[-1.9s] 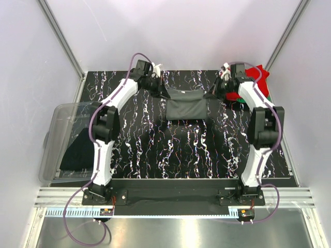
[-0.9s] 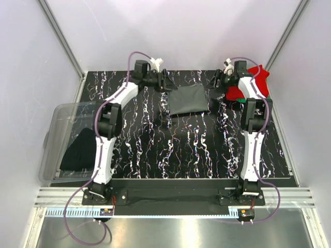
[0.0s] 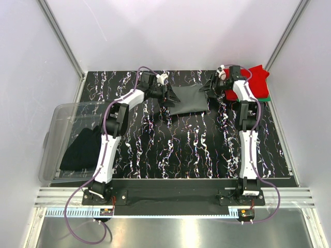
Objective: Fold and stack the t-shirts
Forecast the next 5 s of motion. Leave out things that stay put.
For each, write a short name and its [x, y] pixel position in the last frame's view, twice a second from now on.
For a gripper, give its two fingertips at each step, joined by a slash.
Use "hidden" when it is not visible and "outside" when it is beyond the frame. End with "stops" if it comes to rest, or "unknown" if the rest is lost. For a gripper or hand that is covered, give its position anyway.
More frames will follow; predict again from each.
grey folded t-shirt: [188, 100] [187, 101] [192, 98] [210, 86] [223, 81] [232, 79] [243, 77] [246, 78] stops
robot's left gripper: [175, 105]/[180, 102] [175, 107]/[180, 103] [170, 104]/[175, 102] [160, 94]/[165, 92] [162, 95]/[167, 93] [165, 96]/[171, 95] [167, 95]/[173, 94] [170, 97]/[177, 97] [169, 98]/[176, 98] [158, 96]/[165, 97] [155, 110]/[161, 111]
robot's right gripper: [199, 92]/[203, 96] [193, 97]/[195, 99] [199, 96]/[199, 96] [214, 76]/[214, 76] [222, 76]/[222, 76] [238, 70]/[238, 70] [252, 68]/[252, 68] [250, 76]/[250, 76] [252, 70]/[265, 68] [250, 55]/[264, 52] [220, 78]/[229, 75]

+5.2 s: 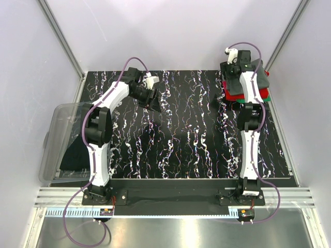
robot's left gripper: [154, 110]/[161, 112] [155, 109]/[162, 111] [156, 108]/[163, 110] [156, 108]/[163, 110] [156, 109]/[163, 110] [156, 109]/[163, 111] [157, 109]/[164, 111] [158, 109]/[165, 112] [158, 110]/[165, 112] [160, 112]/[167, 114] [161, 113]/[168, 116]
robot's right gripper: [221, 79]/[230, 76] [225, 73]/[233, 71] [226, 67]/[233, 64] [228, 66]/[234, 64] [228, 68]/[233, 65] [229, 70]/[230, 69] [229, 70]/[229, 70] [227, 70]/[227, 70] [234, 55]/[244, 54] [258, 58]/[268, 58] [262, 66]/[272, 65]

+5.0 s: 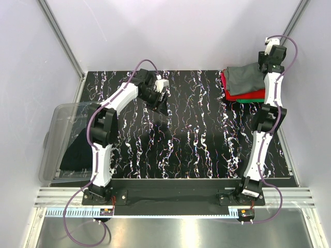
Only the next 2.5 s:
robot's right gripper: [262, 66]/[272, 65] [262, 73]/[271, 72] [263, 72]/[274, 71] [270, 49]/[281, 50] [258, 83]/[264, 86] [262, 92]/[269, 95]

